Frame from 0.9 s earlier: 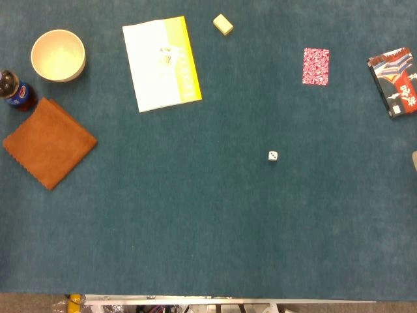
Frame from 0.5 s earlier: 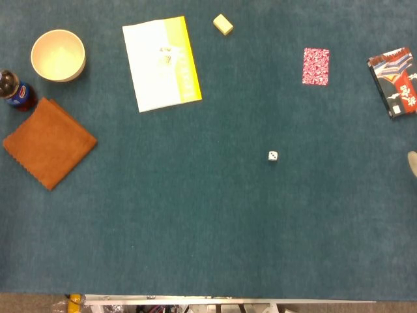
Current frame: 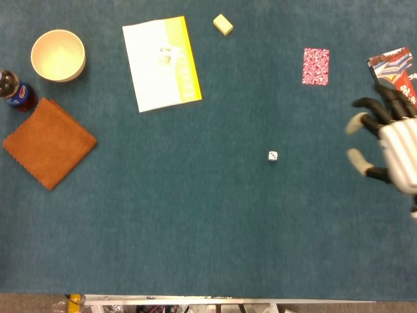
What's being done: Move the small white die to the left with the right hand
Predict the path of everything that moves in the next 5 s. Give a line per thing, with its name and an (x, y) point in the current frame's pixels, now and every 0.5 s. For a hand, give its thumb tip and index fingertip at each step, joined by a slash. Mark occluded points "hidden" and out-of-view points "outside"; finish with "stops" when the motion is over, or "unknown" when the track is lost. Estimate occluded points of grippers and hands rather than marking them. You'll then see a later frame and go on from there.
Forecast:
small white die: (273, 156) (273, 156) (273, 156) (273, 156) (273, 156) (273, 156) (270, 155) (278, 140) (242, 130) (186, 169) (173, 192)
right robot hand: (351, 151)/(348, 131) (303, 152)/(297, 131) (279, 157)/(272, 138) (280, 163)/(272, 146) (280, 165)/(273, 149) (276, 164)/(270, 151) (273, 161)/(268, 151) (281, 146)/(277, 135) (259, 128)/(253, 109) (275, 128)/(262, 89) (318, 132)/(308, 92)

